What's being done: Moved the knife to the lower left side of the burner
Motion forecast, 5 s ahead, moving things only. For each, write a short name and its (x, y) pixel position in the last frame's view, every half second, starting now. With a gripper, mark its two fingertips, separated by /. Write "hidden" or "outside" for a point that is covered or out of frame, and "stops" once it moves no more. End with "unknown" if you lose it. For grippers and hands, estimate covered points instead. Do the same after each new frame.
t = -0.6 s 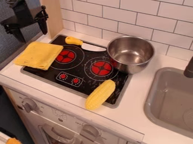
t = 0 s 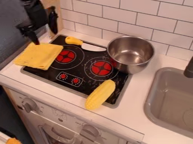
toy knife with yellow handle: (85, 44) (85, 44) (85, 44) (86, 44) (87, 44) (87, 44) (72, 49) (54, 55) (35, 61) (34, 73) (36, 74)
black robot gripper: (38, 44)/(55, 33) (49, 45)/(65, 34) (60, 45)/(74, 35) (66, 45)/(78, 35) (68, 44)/(79, 36) (71, 43)/(79, 37) (55, 47)/(64, 41) (35, 53)/(45, 45) (14, 59)/(26, 50) (13, 69)/(25, 61) (14, 72)/(29, 63)

